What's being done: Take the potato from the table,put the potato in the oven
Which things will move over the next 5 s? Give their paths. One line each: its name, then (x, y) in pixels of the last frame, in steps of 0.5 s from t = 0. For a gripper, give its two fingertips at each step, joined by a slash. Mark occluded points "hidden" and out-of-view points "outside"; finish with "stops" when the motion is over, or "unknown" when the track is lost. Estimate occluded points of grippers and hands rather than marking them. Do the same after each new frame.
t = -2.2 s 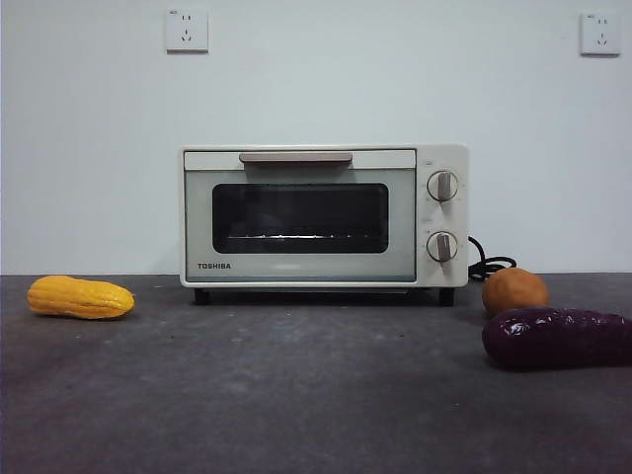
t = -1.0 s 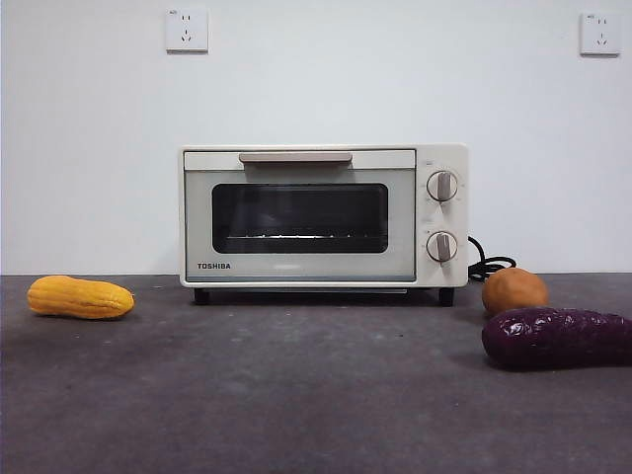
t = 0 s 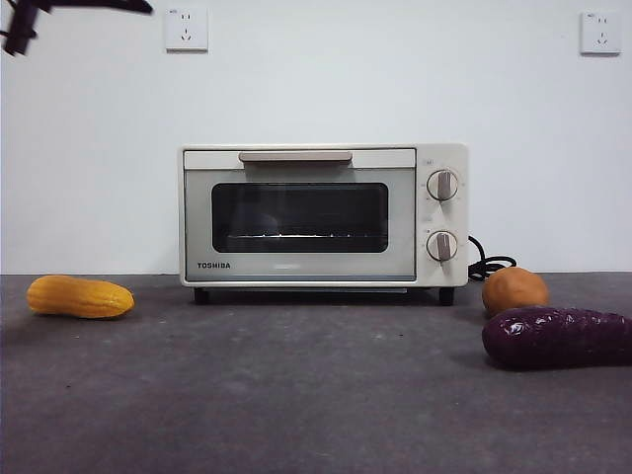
oven door with glass window: (299, 215) (299, 215) (299, 215) (299, 215) (299, 215) (299, 215) (299, 215) (298, 215) (296, 221) (293, 233) (292, 245)
left gripper: (151, 13)/(153, 10) (205, 67)/(208, 64) (252, 91)/(255, 88) (262, 134)/(265, 131) (263, 141)/(267, 138) (264, 146)/(268, 144) (268, 153)/(272, 151) (265, 156)/(269, 154) (261, 174)/(265, 172) (255, 206)/(260, 204) (248, 236)/(254, 235)

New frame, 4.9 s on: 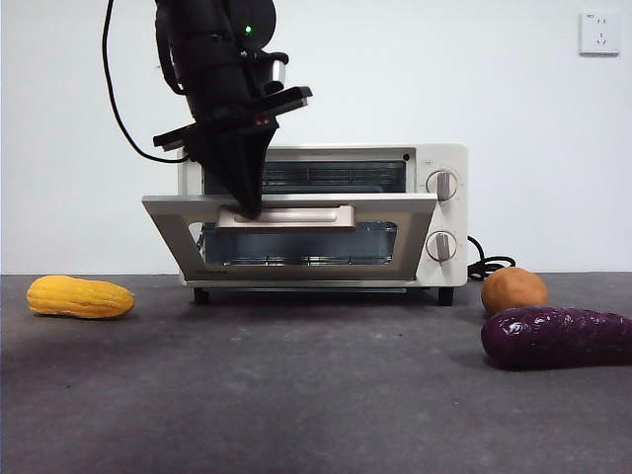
orange-brown potato: (515, 293) (515, 293) (515, 293) (515, 293) (515, 293) (515, 293) (515, 293) (515, 293) (515, 293) (521, 293) (555, 286)
oven door with glass window: (292, 238) (290, 264) (289, 288) stops
left gripper: (252, 217)/(258, 216) (238, 267)/(244, 266) (232, 254)/(238, 253) outside outside outside outside outside outside outside outside
right gripper: outside outside outside (519, 20)/(606, 34) (496, 98)/(589, 133) (474, 157)/(563, 178) (466, 242)/(553, 255) (467, 282)/(554, 293) (470, 282)/(552, 295) (484, 299)/(553, 304) (518, 298)/(588, 296)

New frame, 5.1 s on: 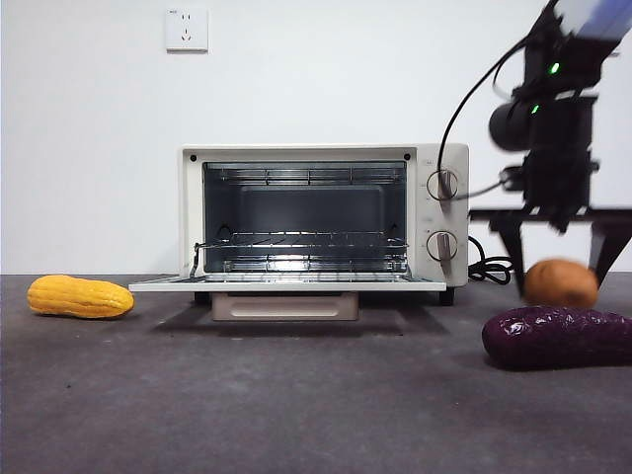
orange-brown potato: (560, 284) (540, 33) (321, 9) (283, 164) (285, 195) (299, 204) (311, 209) (310, 218) stops
right gripper: (522, 297)/(594, 294) (497, 43)/(580, 29) (287, 7)/(355, 12) (250, 164)/(314, 169) (255, 195)/(312, 198) (271, 204)/(324, 208) (285, 208)/(336, 212) (279, 226)/(339, 230) (277, 223)/(353, 227) (314, 104)/(394, 108) outside

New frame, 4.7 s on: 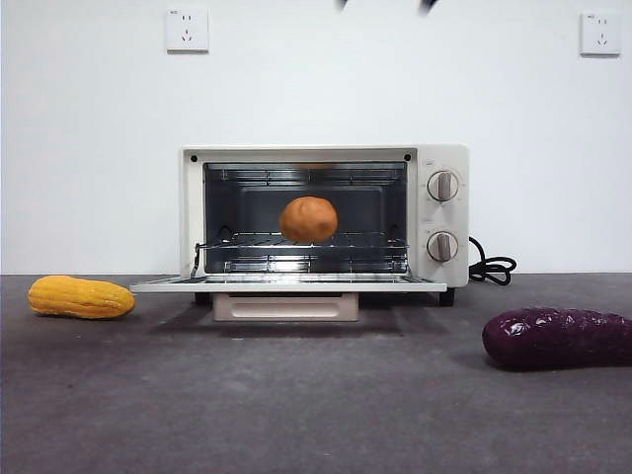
orange-brown potato: (308, 220) (308, 220) (308, 220) (309, 220) (312, 212) (312, 206) (312, 211) stops
oven door with glass window: (289, 288) (289, 288) (289, 288) (292, 287) (296, 256) (299, 224) (301, 216) stops
left gripper: outside outside (105, 298)/(111, 296) (127, 309)/(132, 306) (147, 263)/(151, 260) (171, 205)/(175, 201) (192, 168)/(195, 164) (201, 146)/(205, 143) outside outside outside

